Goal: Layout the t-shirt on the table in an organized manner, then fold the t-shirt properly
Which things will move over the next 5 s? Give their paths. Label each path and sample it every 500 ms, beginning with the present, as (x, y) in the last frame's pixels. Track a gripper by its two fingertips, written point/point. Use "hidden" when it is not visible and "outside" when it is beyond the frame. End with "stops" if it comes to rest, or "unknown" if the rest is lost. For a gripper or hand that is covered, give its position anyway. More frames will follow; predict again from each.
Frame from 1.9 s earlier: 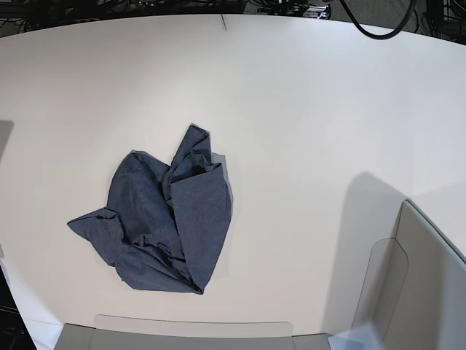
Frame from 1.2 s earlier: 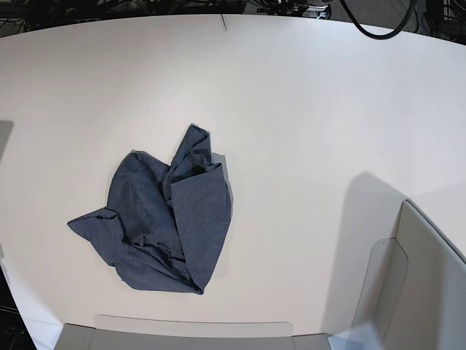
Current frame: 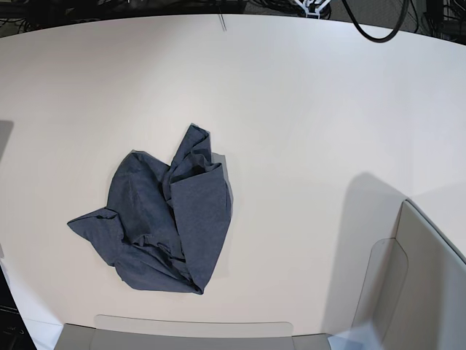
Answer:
dark blue t-shirt: (165, 219) (165, 219) (165, 219) (165, 219) (165, 219) (165, 218) (168, 208) (166, 191) (164, 178) (162, 171) (167, 171)
robot's left gripper: (308, 2)/(308, 2) outside (332, 71)/(332, 71) (266, 104)/(259, 97) (268, 166)/(259, 160) (266, 160)/(257, 154) (267, 155)/(259, 149) (270, 150)/(261, 144) (266, 162)/(257, 155) (260, 156)/(246, 145) (231, 141)/(218, 128)
robot's right gripper: outside outside (82, 56)/(82, 56) (87, 139)/(86, 139) (97, 233)/(82, 227) (156, 230)/(140, 229) (150, 205)/(148, 204) (122, 194)/(121, 195) (126, 120)/(125, 120) (135, 128)/(134, 128) (176, 126)/(175, 127)

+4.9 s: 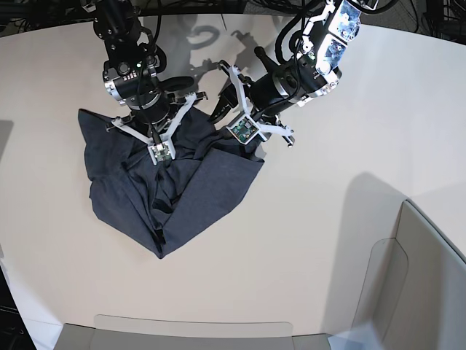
dark blue t-shirt: (166, 172) (171, 167) (171, 167) (171, 167) (171, 167) (171, 167) (171, 167) (171, 167) (203, 186) (247, 238) (262, 260)
robot's left gripper: (226, 136)/(214, 123) (277, 176)/(262, 166) (299, 169)/(284, 163) (246, 157)/(230, 146) (204, 160)/(188, 147) (187, 150)/(170, 138) (188, 142)/(172, 132) (179, 140)/(170, 135) (218, 221)/(217, 220) (285, 348)/(284, 347) (283, 341)/(282, 340)
robot's right gripper: (171, 127)/(169, 127) (204, 132)/(182, 140) (191, 196)/(167, 200) (72, 188)/(51, 181) (80, 134)/(61, 129) (84, 127)/(64, 123) (95, 129)/(75, 126) (95, 129)/(75, 126) (96, 130)/(75, 126) (96, 148)/(76, 144) (111, 196)/(89, 190)

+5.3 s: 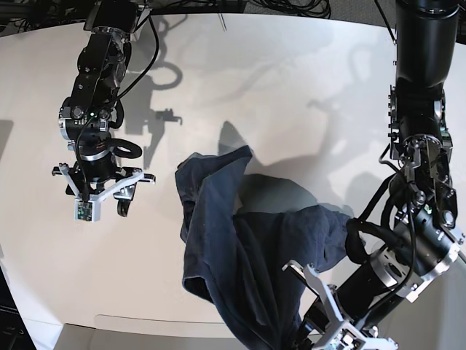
dark blue t-shirt: (251, 244) (257, 248) (263, 252) (267, 255) (265, 256) (264, 257) (264, 257) (262, 254) (335, 265) (406, 287) (378, 213)
robot's left gripper: outside outside outside outside outside outside outside outside (416, 342)/(415, 342) outside outside
robot's right gripper: (126, 204)/(104, 201) (181, 194)/(157, 197) (235, 197)/(211, 203) (265, 171)/(236, 182) (265, 182)/(236, 194) (262, 203)/(232, 214) (249, 220)/(219, 229) (236, 221)/(235, 221) (261, 239)/(260, 239) (321, 339)/(320, 340) (295, 212)/(294, 212)

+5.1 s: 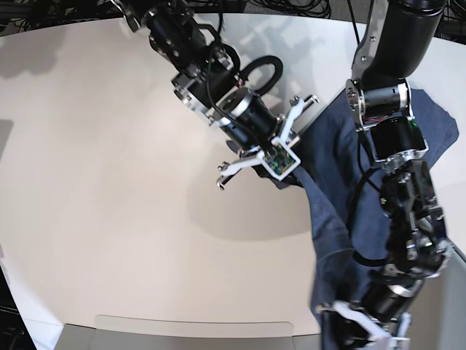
dark blue t-shirt: (368, 193) (273, 168) (255, 162) (246, 155) (224, 149) (186, 143) (176, 141) (173, 140) (170, 139) stops
robot's left gripper: outside (217, 281)/(216, 281) (185, 237)/(184, 237) (125, 197)/(106, 184) (161, 221)/(143, 204) (255, 204)/(235, 191) (308, 182)/(292, 177) (309, 160)/(294, 154) (314, 146)/(299, 141) stops
robot's right gripper: (301, 182)/(300, 183) (138, 160)/(137, 160) (113, 131)/(113, 131) (119, 110)/(118, 109) (95, 123)/(94, 122) (47, 137)/(30, 126) (23, 140)/(6, 126) (26, 130)/(5, 111) (21, 121)/(3, 101) (37, 109)/(41, 93) (2, 120)/outside

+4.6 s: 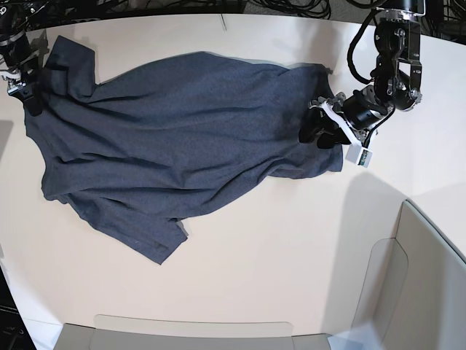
robot's left gripper: (315, 147)/(300, 142) (314, 141)/(299, 136) (316, 133)/(301, 128) (358, 113)/(344, 115) (342, 89)/(326, 90) (279, 87)/(264, 86) (273, 84)/(263, 82) (238, 116)/(236, 115) (220, 155)/(218, 155) (252, 201)/(249, 202) (334, 140)/(328, 142)
robot's right gripper: (41, 110)/(43, 93) (3, 129)/outside (94, 134)/(59, 132) (105, 123)/(72, 125) (107, 123)/(73, 125) (118, 124)/(84, 128) stops

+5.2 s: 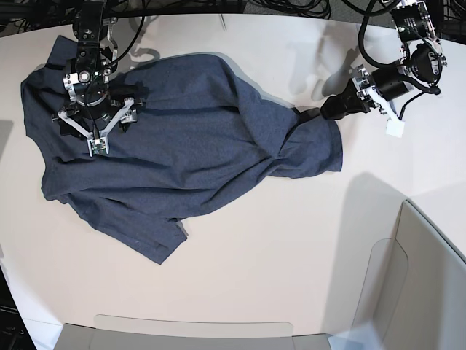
dark blue t-shirt: (164, 141) (164, 141) (159, 137) (148, 145) (131, 147) (119, 148) stops
robot's left gripper: (329, 116)/(323, 118) (282, 114)/(271, 114) (243, 110)/(238, 109) (237, 164)/(235, 163) (157, 155)/(155, 153) (121, 139)/(117, 132) (208, 182)/(195, 172) (225, 136)/(213, 128) (213, 131)/(201, 125) (199, 135)/(187, 129) (181, 165)/(181, 165)
robot's right gripper: (120, 124)/(86, 128) (120, 123)/(87, 127) (120, 123)/(87, 127) (120, 122)/(87, 126) (121, 121)/(87, 125) (121, 119)/(87, 123) (121, 118)/(87, 122) (121, 116)/(87, 120) stops

